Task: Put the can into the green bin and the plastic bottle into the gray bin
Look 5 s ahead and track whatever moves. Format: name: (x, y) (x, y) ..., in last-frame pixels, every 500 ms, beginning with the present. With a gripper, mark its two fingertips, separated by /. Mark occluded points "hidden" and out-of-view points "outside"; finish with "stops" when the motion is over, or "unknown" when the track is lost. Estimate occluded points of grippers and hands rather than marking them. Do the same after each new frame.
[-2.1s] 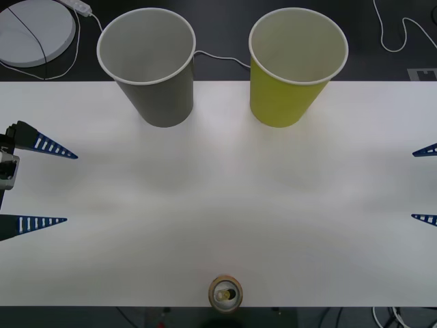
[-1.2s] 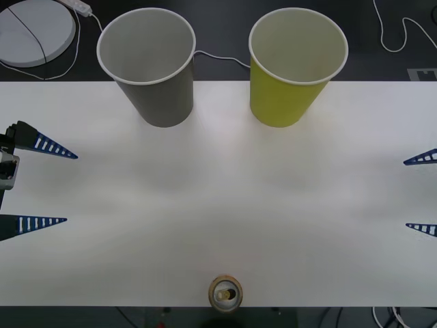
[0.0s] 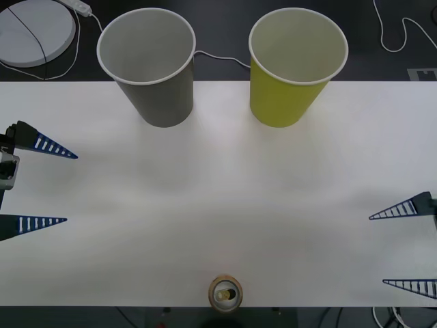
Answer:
red and gold soda can: (225, 294) (225, 294) (225, 294) (225, 294) (225, 294) (225, 294) (225, 294) (225, 293) (226, 290) (233, 281) (251, 258)
robot's right gripper: (386, 279)/(372, 220) (364, 291)/(350, 235) (331, 308)/(318, 251) (298, 322)/(287, 265) (267, 321)/(261, 266) (239, 319)/(236, 265) (217, 322)/(216, 268) (210, 317)/(209, 267) (209, 299)/(209, 286) (220, 290)/(220, 277) (238, 269)/(238, 256)

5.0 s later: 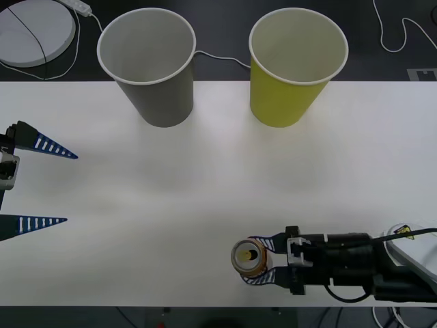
red and gold soda can: (251, 258) (279, 227) (323, 193) (372, 162) (381, 116) (373, 64) (343, 31) (320, 12) (313, 5) (288, 80) (288, 90)
robot's right gripper: (238, 269)/(238, 256) (266, 240)/(266, 228) (303, 205)/(305, 195) (355, 176)/(359, 168) (380, 124)/(386, 116) (356, 83)/(362, 75) (331, 51)/(337, 42) (309, 30)/(316, 21) (301, 24)/(309, 13) (304, 32)/outside (340, 49)/(359, 4)

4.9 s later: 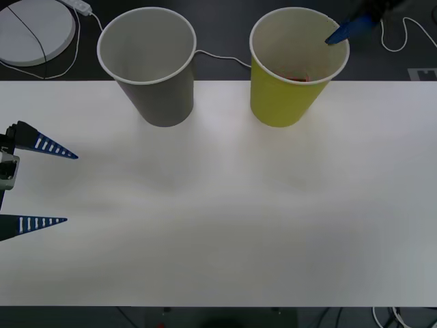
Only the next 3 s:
robot's right gripper: (330, 40)/outside (366, 87)/(372, 32) (390, 141)/(385, 80) (400, 182)/(390, 119) (403, 213)/(393, 150) (420, 231)/(411, 168) (422, 241)/(411, 177)

